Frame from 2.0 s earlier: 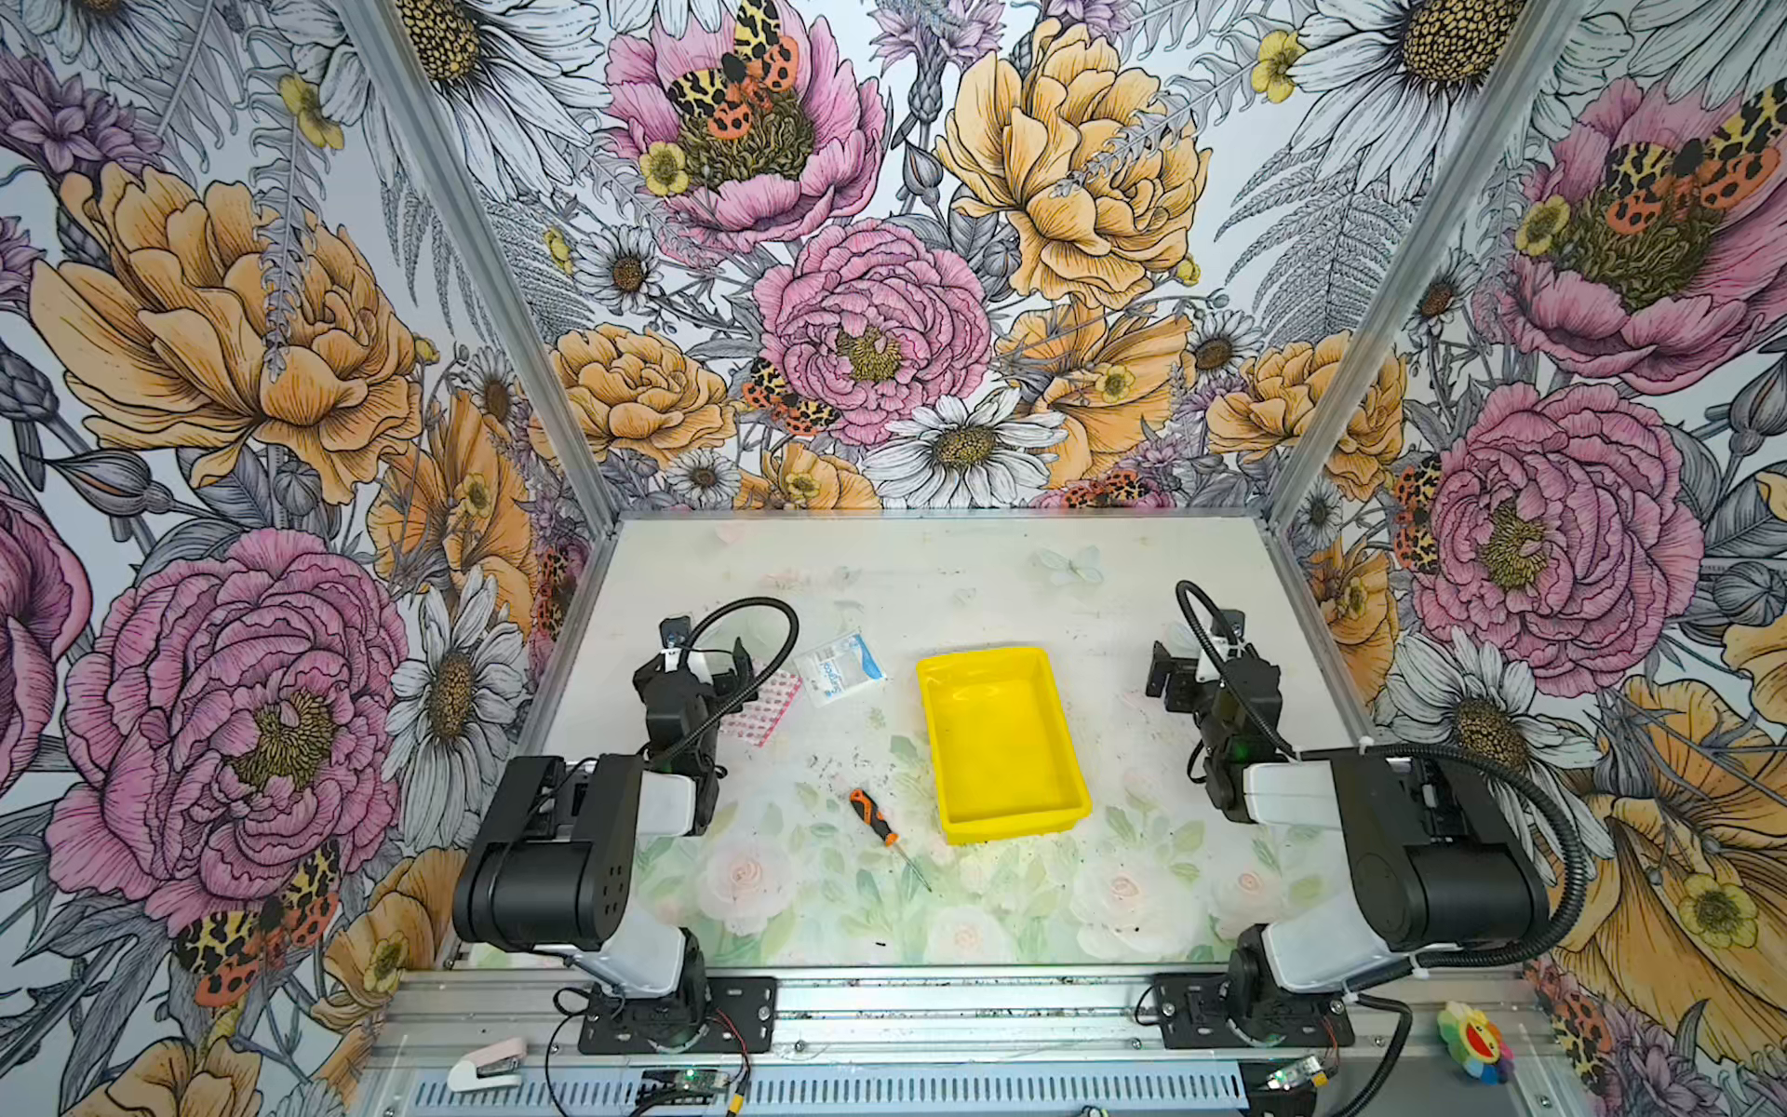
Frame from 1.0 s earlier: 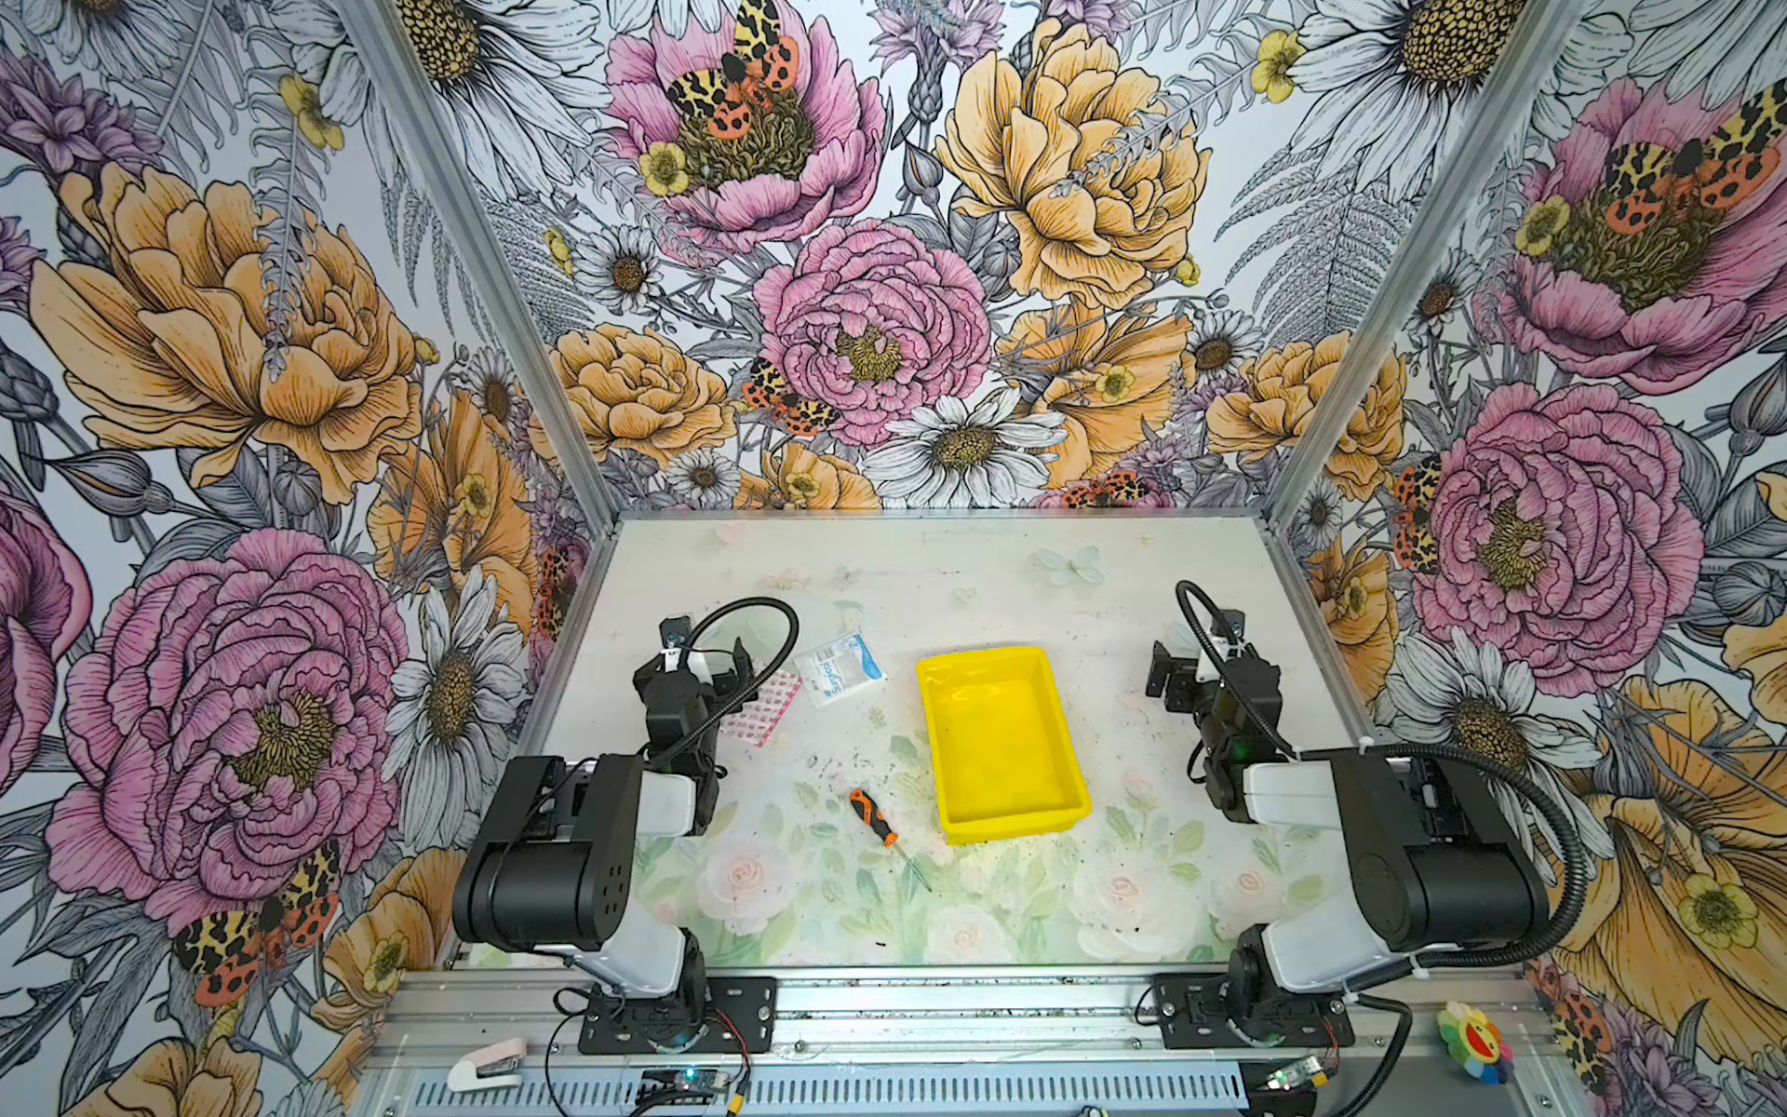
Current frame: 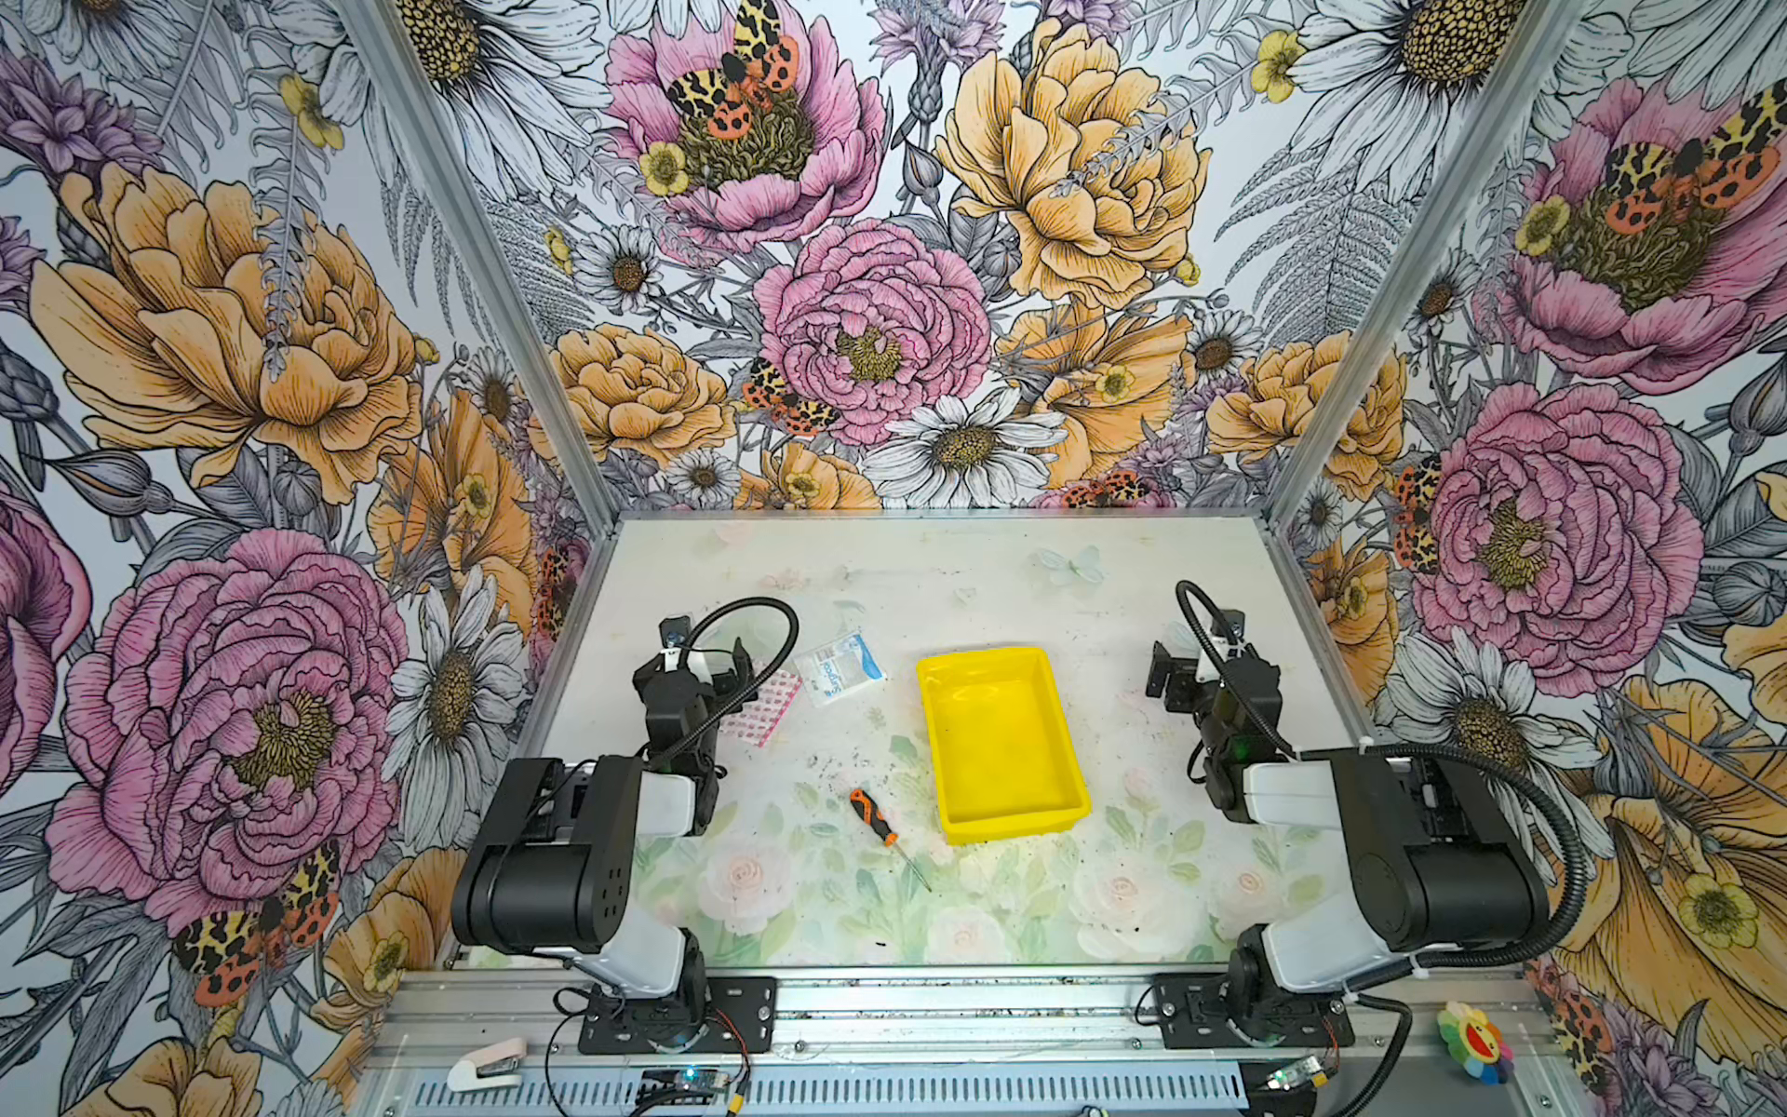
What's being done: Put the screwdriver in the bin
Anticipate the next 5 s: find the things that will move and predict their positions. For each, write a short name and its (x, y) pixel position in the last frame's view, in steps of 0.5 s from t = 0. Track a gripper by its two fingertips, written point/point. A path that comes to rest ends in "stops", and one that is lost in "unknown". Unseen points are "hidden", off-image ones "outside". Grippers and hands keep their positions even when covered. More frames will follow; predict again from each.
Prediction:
left gripper: (687, 653)/(743, 653) (676, 645)/(732, 645) (678, 634)/(735, 634) (719, 647)/(778, 648) (776, 689)/(835, 688) (807, 747)/(866, 739) (823, 786)/(877, 773) (837, 819)/(887, 801) (847, 831)/(895, 808) (856, 831)/(893, 811) (863, 826)/(889, 813)
right gripper: (1153, 659)/(1206, 659) (1159, 651)/(1212, 651) (1161, 647)/(1214, 649) (1106, 645)/(1157, 649) (1022, 671)/(1067, 672) (979, 762)/(1018, 749) (974, 813)/(1013, 794) (972, 848)/(1011, 826) stops

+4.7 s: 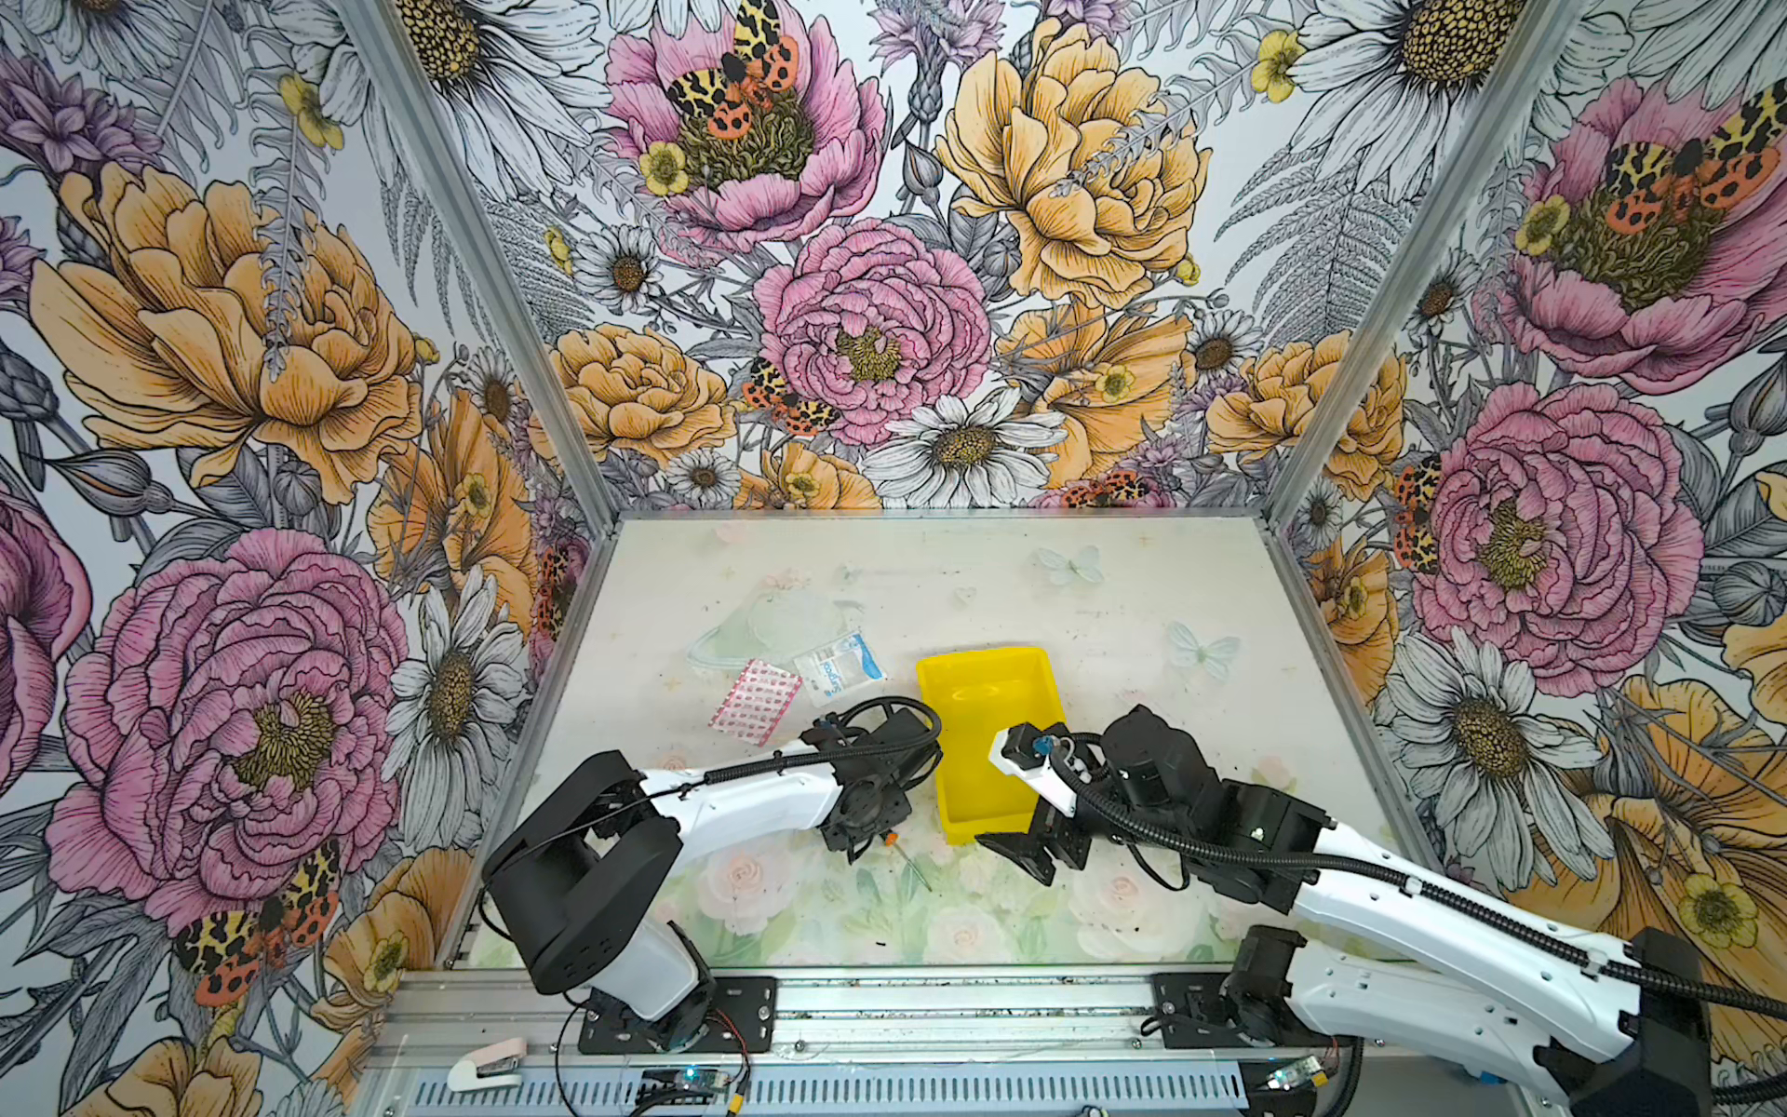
orange and black screwdriver: (885, 832) (885, 835) (899, 791) (930, 747) (965, 715) (986, 715) (993, 740) stops
left gripper: (860, 829)/(891, 813) (866, 824)/(888, 813) (880, 778)/(902, 769) (912, 733)/(934, 726) (950, 701)/(973, 697) (972, 701)/(994, 698) (979, 727)/(1001, 724) (979, 741)/(1002, 738) stops
right gripper: (974, 838)/(1014, 818) (977, 838)/(1016, 818) (991, 812)/(1030, 798) (1014, 781)/(1054, 772) (1045, 742)/(1087, 744) (1053, 732)/(1095, 737) (1057, 732)/(1099, 737) (1065, 729)/(1107, 737) stops

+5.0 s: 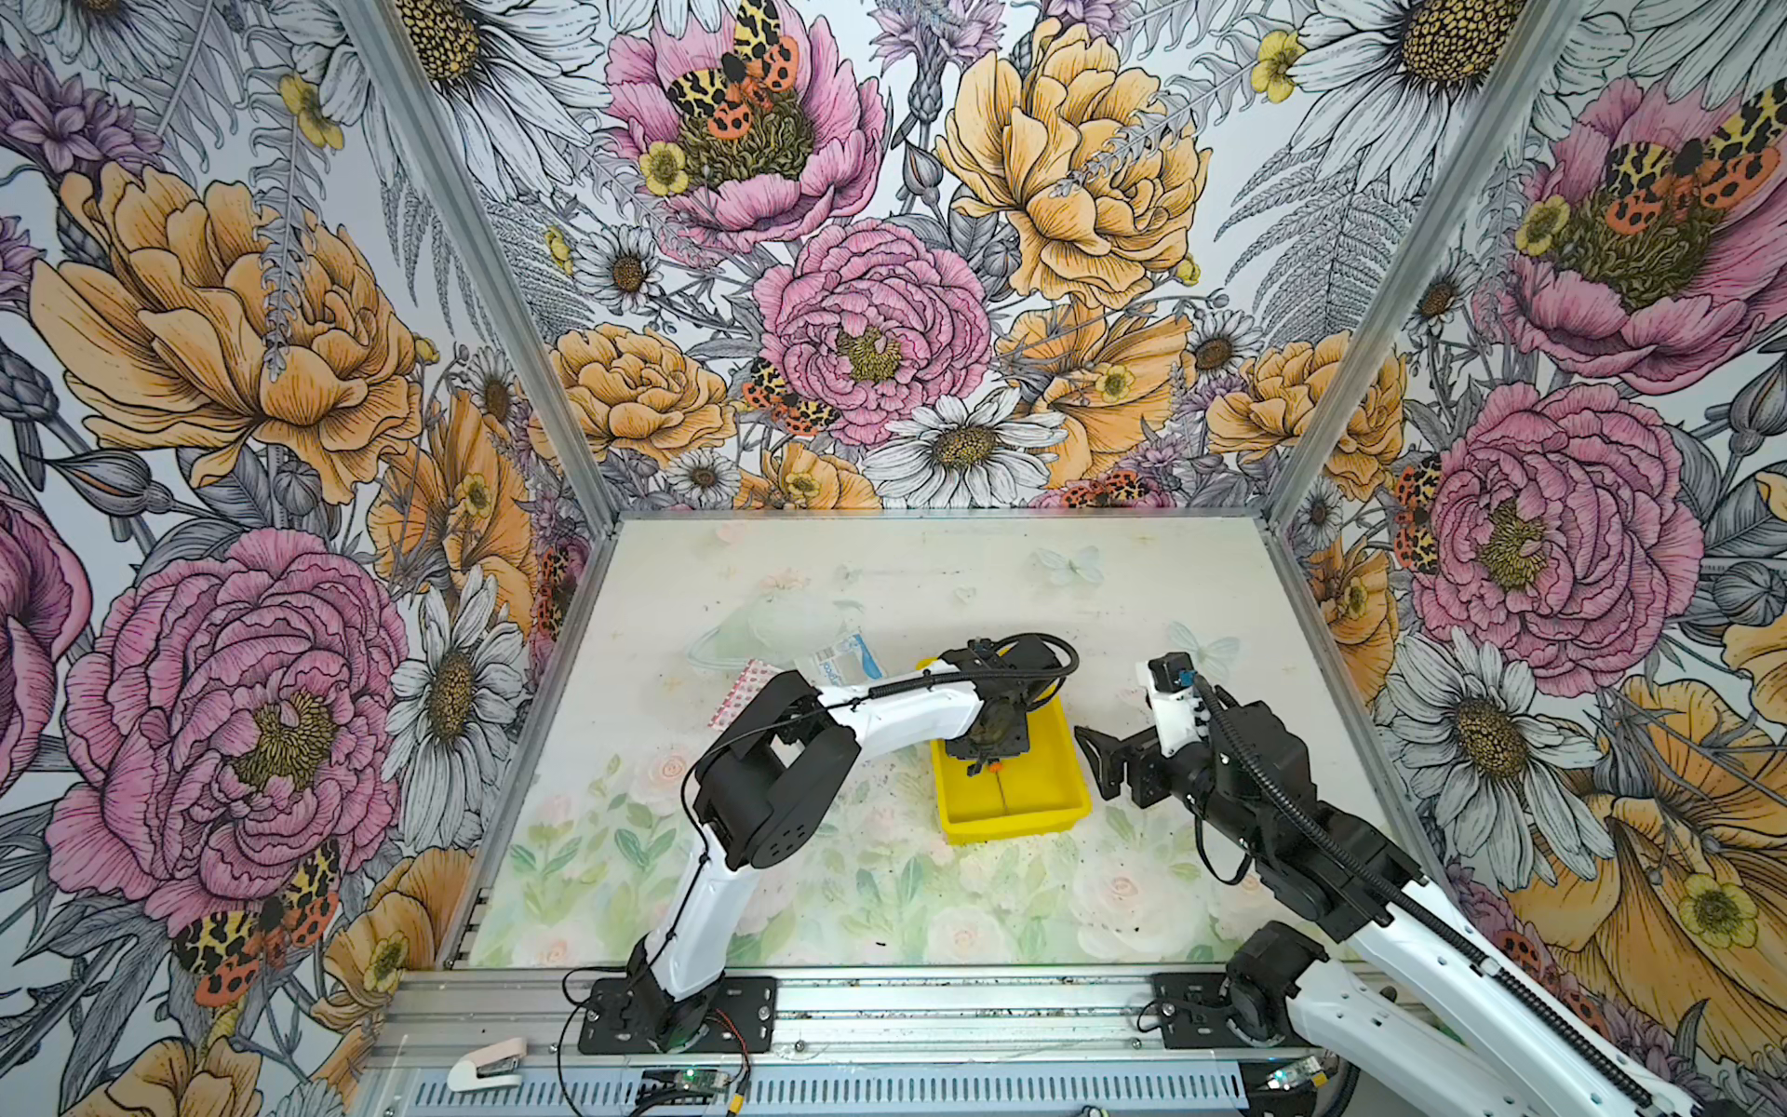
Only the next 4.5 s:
left gripper: (969, 746)/(1008, 740) (969, 739)/(1008, 733) (969, 708)/(1010, 705) (949, 693)/(997, 693) (829, 673)/(880, 676) (734, 690)/(787, 695) (692, 695)/(746, 704) (679, 684)/(732, 692) (667, 662)/(723, 670) (670, 648)/(726, 651)
right gripper: (1075, 729)/(1117, 734) (1077, 727)/(1119, 734) (1078, 724)/(1120, 732) (1069, 704)/(1114, 712) (1083, 673)/(1131, 681) (1117, 656)/(1167, 667) (1178, 651)/(1226, 665) (1178, 676)/(1229, 684) (1178, 656)/(1229, 665) (1175, 645)/(1226, 653)

